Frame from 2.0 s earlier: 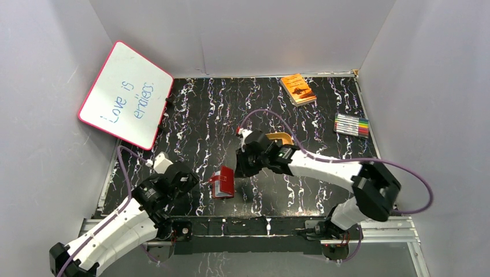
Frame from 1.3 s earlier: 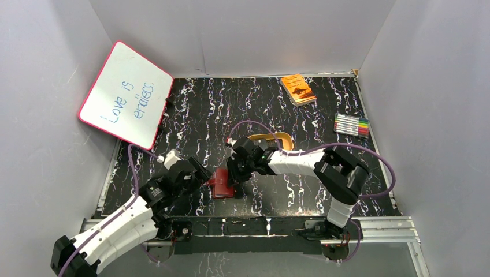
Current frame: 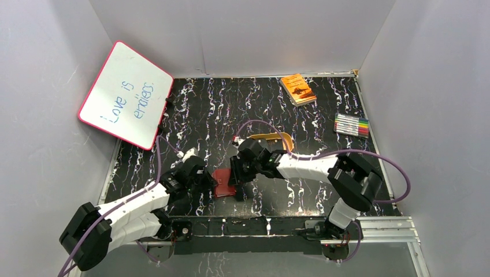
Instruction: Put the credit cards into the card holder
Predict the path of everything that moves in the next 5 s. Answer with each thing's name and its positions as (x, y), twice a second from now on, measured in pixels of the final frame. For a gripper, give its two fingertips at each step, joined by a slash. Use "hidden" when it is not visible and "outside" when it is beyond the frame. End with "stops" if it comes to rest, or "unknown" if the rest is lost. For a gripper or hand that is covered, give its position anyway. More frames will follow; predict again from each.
red card holder: (224, 183) (222, 184) (221, 183) (221, 182) (220, 182) (221, 179) (233, 150) (248, 109) (253, 99) stops
robot's left gripper: (217, 183)/(217, 183) (214, 186)/(214, 186) (212, 188)/(212, 188) (213, 188)/(213, 188) (213, 188)/(213, 188) (212, 188)/(212, 188) (191, 168)/(206, 155) (196, 114)/(212, 105) (219, 98)/(231, 94) (233, 105)/(242, 102) (240, 103)/(246, 100)
robot's right gripper: (228, 184)/(233, 183) (230, 185)/(239, 186) (226, 185)/(235, 186) (222, 187)/(230, 189) (222, 189)/(227, 191) (224, 190)/(225, 191) (240, 160)/(242, 159) (267, 112)/(269, 110) (268, 102)/(270, 100) (268, 103)/(269, 101) (262, 103)/(263, 101)

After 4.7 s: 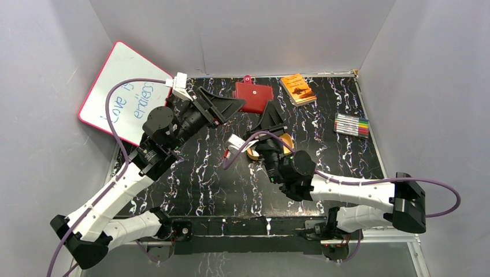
red card holder: (253, 98) (248, 97) (247, 98) (227, 107) (208, 130) (228, 161) (236, 166) stops
robot's left gripper: (235, 105)/(243, 101) (241, 102)/(246, 100) (243, 102)/(244, 101) (224, 110)/(225, 109) (207, 136)/(209, 136) (224, 165)/(225, 167) (230, 165)/(230, 167) stops
robot's right gripper: (267, 102)/(268, 101) (261, 102)/(263, 100) (259, 104)/(261, 102) (243, 126)/(252, 106) (260, 129)/(275, 115) (266, 154)/(263, 136) (268, 143)/(269, 130) (262, 140)/(262, 134) (260, 141)/(259, 134) (257, 141)/(256, 136) (252, 143)/(252, 141)

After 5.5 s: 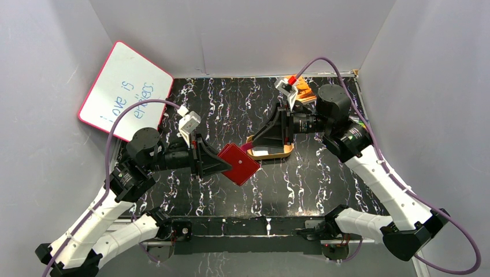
red card holder: (239, 164) (238, 164) (239, 155) (239, 149) (239, 148) (238, 147) (237, 147) (237, 148) stops
robot's left gripper: (231, 164)/(232, 166) (231, 164)/(232, 166) (231, 154)/(232, 156) (233, 148)/(235, 149) stops
robot's right gripper: (252, 142)/(252, 138) (253, 140)/(253, 140) (253, 138)/(253, 138) (246, 139)/(246, 139) (243, 139)/(243, 139) (241, 139)/(241, 139) (240, 139)/(240, 139) (239, 140)/(239, 140) (237, 141)/(237, 141) stops

